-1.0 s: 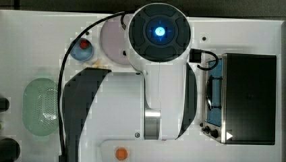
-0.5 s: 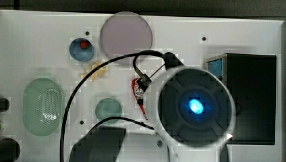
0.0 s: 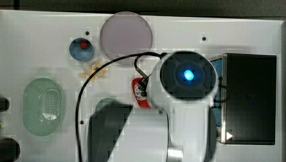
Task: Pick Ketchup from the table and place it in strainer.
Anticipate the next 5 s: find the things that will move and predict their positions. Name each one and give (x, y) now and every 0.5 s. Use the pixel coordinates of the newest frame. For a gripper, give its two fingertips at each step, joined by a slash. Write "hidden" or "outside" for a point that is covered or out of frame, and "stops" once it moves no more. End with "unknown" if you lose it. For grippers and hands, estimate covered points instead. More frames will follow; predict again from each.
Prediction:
red ketchup bottle: (142, 97) (142, 97) (142, 97) hidden hidden hidden hidden hidden (78, 103) (55, 105) (46, 106)
gripper: (170, 111)/(148, 91) (162, 107)/(140, 98) (157, 93)/(136, 92) (155, 94)/(135, 95) (153, 97)/(135, 99) (150, 97)/(136, 99) (151, 93)/(136, 96) (122, 81)/(103, 84) (72, 99)/(54, 100) (43, 109)/(25, 109) (53, 110)/(32, 107)

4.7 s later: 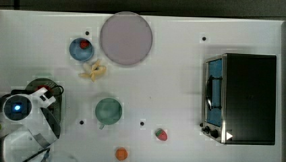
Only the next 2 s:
gripper: (48, 111)/(27, 111) (56, 108)/(34, 103) (49, 107)/(21, 99) (81, 99)/(52, 83) (162, 89)/(144, 65)

